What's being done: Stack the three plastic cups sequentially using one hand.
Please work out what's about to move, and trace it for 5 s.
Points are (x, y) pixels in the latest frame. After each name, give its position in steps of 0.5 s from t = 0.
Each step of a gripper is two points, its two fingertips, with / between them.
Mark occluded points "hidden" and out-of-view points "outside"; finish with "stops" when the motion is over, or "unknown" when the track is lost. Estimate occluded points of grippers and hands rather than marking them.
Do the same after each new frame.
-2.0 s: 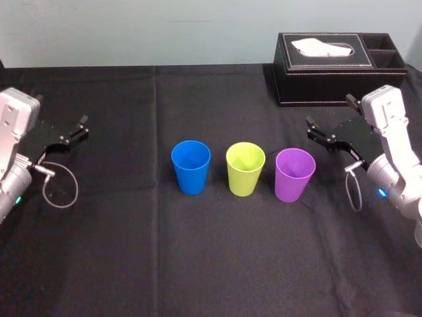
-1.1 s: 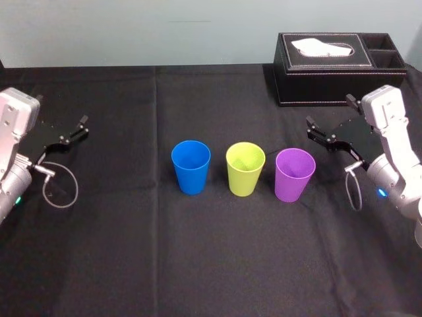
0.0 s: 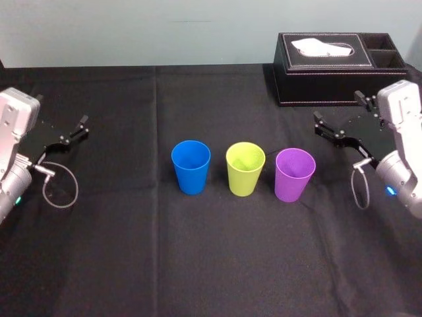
right gripper: (315, 114)/(356, 93) (330, 141)/(369, 120) (329, 179)/(364, 155) (313, 206)/(346, 178) (300, 209)/(331, 178) (292, 203)/(323, 172) (286, 197)/(316, 169) (280, 194)/(309, 167) (277, 192)/(306, 165) (278, 189)/(306, 165) (281, 186)/(304, 166)

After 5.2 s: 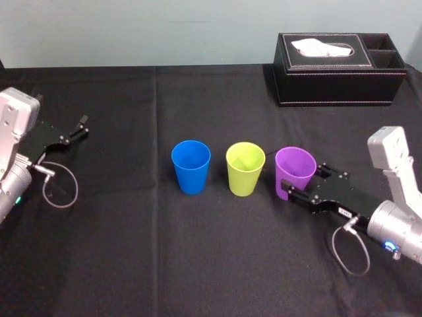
purple plastic cup: (294, 172) (311, 143) (302, 118) (276, 109) (238, 112) (212, 117) (203, 124) (195, 131) (191, 135) (190, 138) (189, 141)
right gripper: (282, 184)/(304, 166) (298, 155)/(320, 136) (290, 130)/(312, 110) (265, 122)/(286, 100) (227, 125)/(247, 101) (202, 129)/(220, 105) (194, 137)/(211, 112) (186, 145)/(202, 119) (183, 149)/(198, 123) (182, 151)/(197, 125) (181, 154)/(195, 128)

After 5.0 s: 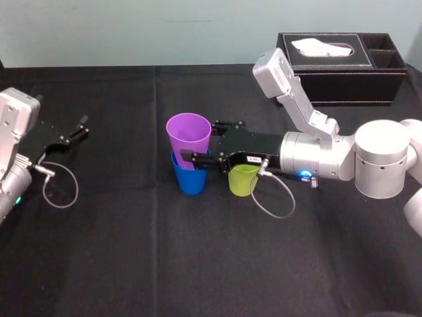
purple plastic cup: (189, 141) (190, 151) (192, 161) stops
right gripper: (181, 155)/(195, 128) (181, 158)/(198, 127) (181, 159)/(202, 124) (188, 153)/(211, 117) (217, 141)/(245, 107) (252, 160)/(282, 128) (262, 187)/(291, 156) (259, 201)/(288, 172) (250, 200)/(278, 170) (244, 195)/(272, 166) (238, 190)/(265, 163)

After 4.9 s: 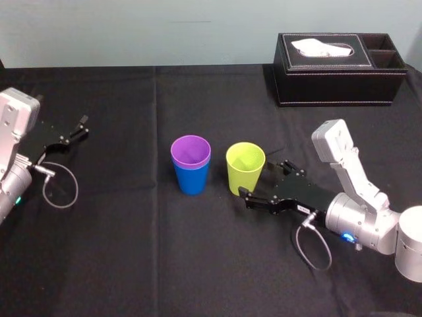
lime green plastic cup: (245, 168) (245, 168) (245, 168) (245, 168) (246, 164) (248, 152) (242, 128) (226, 112) (209, 116) (191, 120) (188, 126)
right gripper: (239, 191)/(267, 164) (233, 186)/(261, 159) (230, 184)/(257, 157) (232, 181)/(255, 160) (235, 177)/(255, 158) (236, 165)/(256, 145) (231, 141)/(251, 120) (216, 127)/(235, 104) (199, 132)/(217, 107) (182, 136)/(199, 109) (179, 142)/(195, 115)

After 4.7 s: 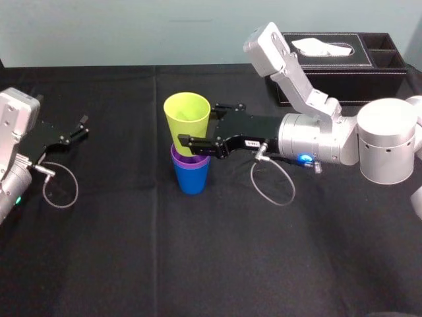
lime green plastic cup: (187, 123) (188, 128) (190, 132) (190, 134) (190, 142) (190, 152) (191, 158) stops
right gripper: (178, 139)/(194, 112) (179, 144)/(196, 117) (182, 148)/(198, 121) (182, 150)/(198, 123) (182, 150)/(201, 121) (182, 148)/(205, 116) (200, 128)/(231, 100) (236, 105)/(276, 86) (250, 124)/(294, 106) (250, 129)/(293, 111) (249, 130)/(292, 113)

